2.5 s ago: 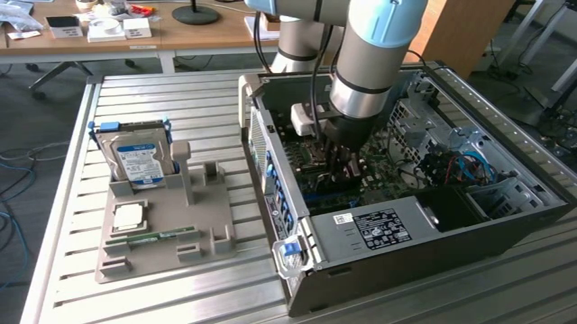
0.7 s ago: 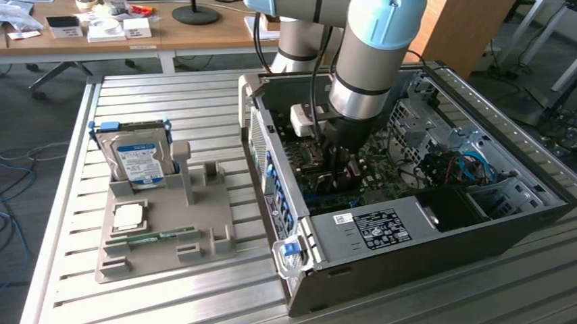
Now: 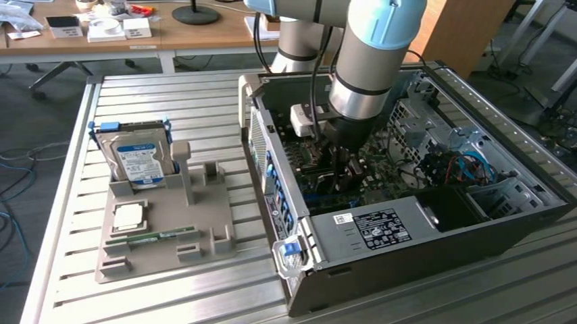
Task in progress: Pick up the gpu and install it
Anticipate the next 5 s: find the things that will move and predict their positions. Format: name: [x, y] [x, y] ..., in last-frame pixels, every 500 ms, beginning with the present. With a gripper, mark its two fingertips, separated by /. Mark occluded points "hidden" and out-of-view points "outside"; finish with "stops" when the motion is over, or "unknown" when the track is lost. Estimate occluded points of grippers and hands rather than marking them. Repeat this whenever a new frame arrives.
gripper: [326, 162]/[337, 188] [326, 162]/[337, 188] [327, 160]/[338, 186] [328, 156]/[339, 182] [328, 152]/[340, 179] [329, 149]/[341, 175] [330, 145]/[342, 172] [330, 145]/[342, 172] [330, 145]/[342, 172] [330, 145]/[342, 172] [332, 150]/[340, 168]

